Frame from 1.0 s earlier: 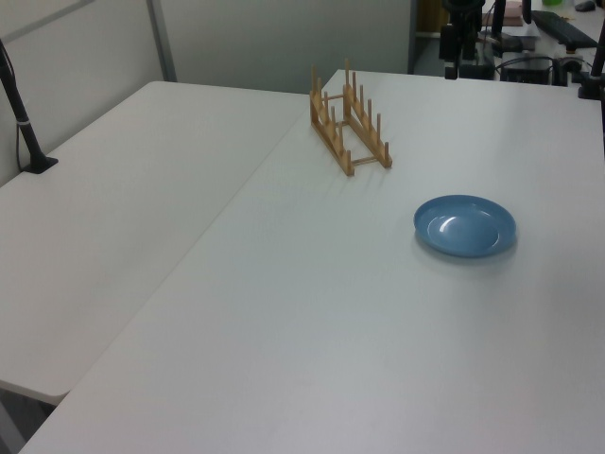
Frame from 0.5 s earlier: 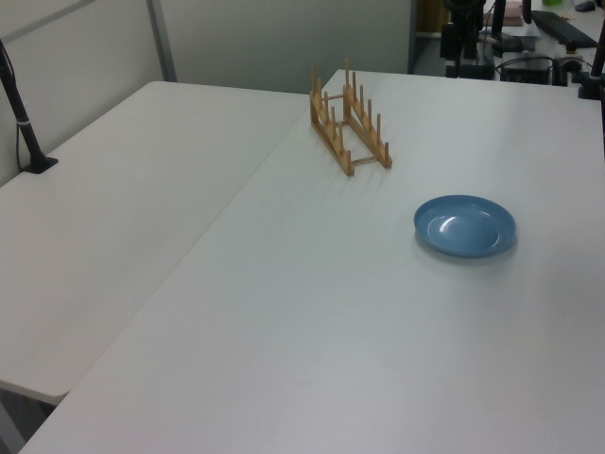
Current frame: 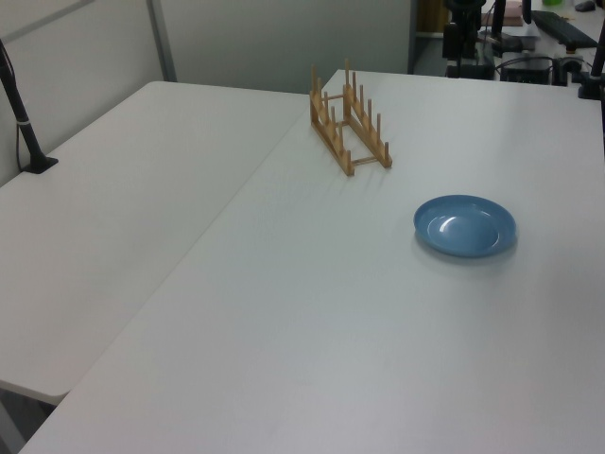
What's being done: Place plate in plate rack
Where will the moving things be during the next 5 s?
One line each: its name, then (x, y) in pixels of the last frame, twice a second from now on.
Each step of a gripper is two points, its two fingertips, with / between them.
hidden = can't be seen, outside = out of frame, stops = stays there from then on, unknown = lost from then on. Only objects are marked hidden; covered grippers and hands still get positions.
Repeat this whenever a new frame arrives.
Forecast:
blue plate: (465, 226) (465, 226) (465, 226) (465, 226) (464, 225) (462, 222) (443, 188) (415, 116) (384, 66) (372, 43) (362, 44)
gripper: (467, 58)/(454, 77) (461, 86)/(465, 105) (457, 144)/(469, 160) (454, 183)/(462, 193) (452, 193)/(460, 201) (450, 198)/(451, 199) (433, 160)/(433, 162) (419, 80)/(419, 82) (397, 30)/(396, 31) (402, 15)/(401, 16) (394, 22)/(392, 23)

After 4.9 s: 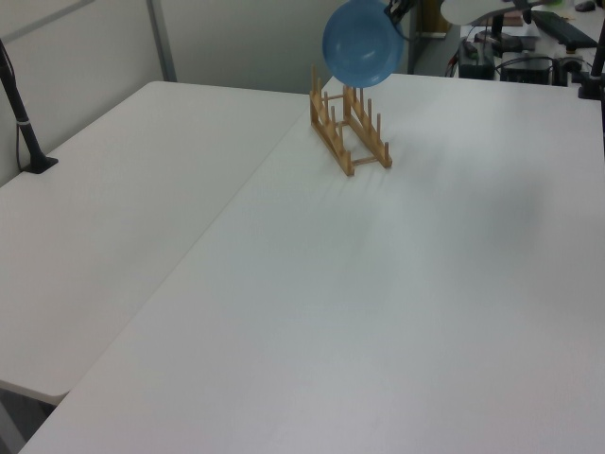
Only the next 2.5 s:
blue plate: (363, 43) (355, 59) (349, 66) (354, 85) (354, 89) (354, 90)
gripper: (395, 20)/(394, 21) (386, 35)/(385, 37) (380, 41)/(379, 42) (379, 49)/(377, 52) (383, 44)/(366, 67) (370, 45)/(345, 65)

